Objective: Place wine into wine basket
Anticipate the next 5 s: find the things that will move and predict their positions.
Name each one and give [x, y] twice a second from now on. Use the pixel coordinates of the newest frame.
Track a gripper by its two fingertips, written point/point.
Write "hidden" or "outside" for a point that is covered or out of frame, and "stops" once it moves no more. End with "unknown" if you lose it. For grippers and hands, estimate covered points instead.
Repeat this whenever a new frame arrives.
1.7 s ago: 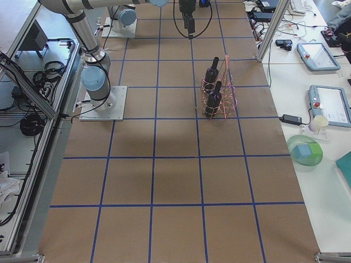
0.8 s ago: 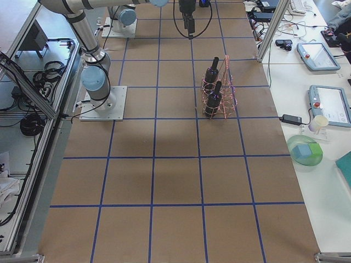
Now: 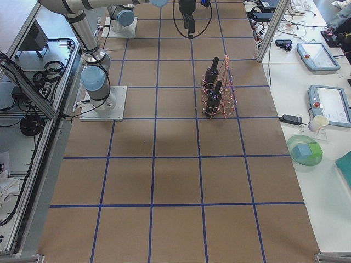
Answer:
dark wine bottle: hidden hidden hidden [194, 22] [190, 26] [185, 29] [182, 32] [181, 34] stops
robot's left gripper: outside outside outside [197, 2]/[198, 4] [190, 10]/[191, 12] [185, 15]/[186, 18] [184, 18]/[185, 20] [183, 20]/[184, 23] [183, 21]/[183, 23] [183, 17]/[184, 21] outside/[190, 2]

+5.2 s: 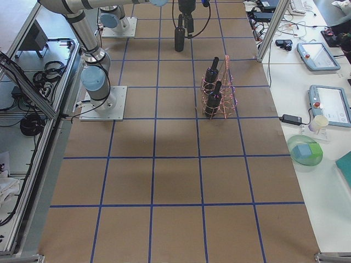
robot's right gripper: [187, 29]/[190, 39] [188, 18]/[189, 29] [182, 11]/[181, 20] [184, 9]/[182, 18] [184, 13]/[182, 22] [180, 18]/[180, 25] [177, 19]/[177, 24] [177, 21]/[177, 22] [178, 20]/[178, 25] [179, 19]/[179, 25] [180, 21]/[181, 25]

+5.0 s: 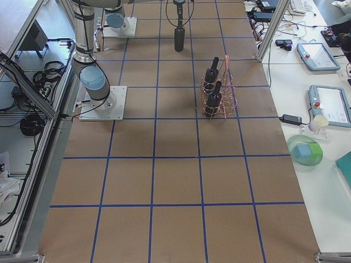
dark wine bottle: [179, 36] [181, 35] [183, 37] [188, 45] [196, 55] [205, 64] [213, 73] [214, 76] [214, 79] [214, 82] [213, 84]
robot's right gripper: [180, 21]/[181, 25] [181, 22]/[181, 24] [185, 20]/[185, 23] [191, 24]/[191, 28] [195, 40]/[195, 44] [210, 47]/[210, 51] [218, 53]/[219, 58] [220, 58]/[221, 62] [218, 59]/[219, 63] [218, 66]/[219, 70] [215, 69]/[217, 73]

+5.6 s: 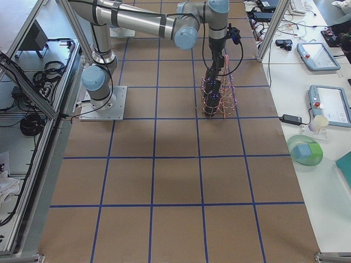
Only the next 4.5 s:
robot's right gripper: [211, 53]/[216, 65] [189, 34]/[192, 47] [182, 23]/[183, 34] [186, 20]/[186, 31] [200, 20]/[200, 29] [193, 25]/[193, 34] [193, 32]/[191, 41] [191, 33]/[189, 43] [186, 31]/[184, 42] [184, 28]/[183, 39]

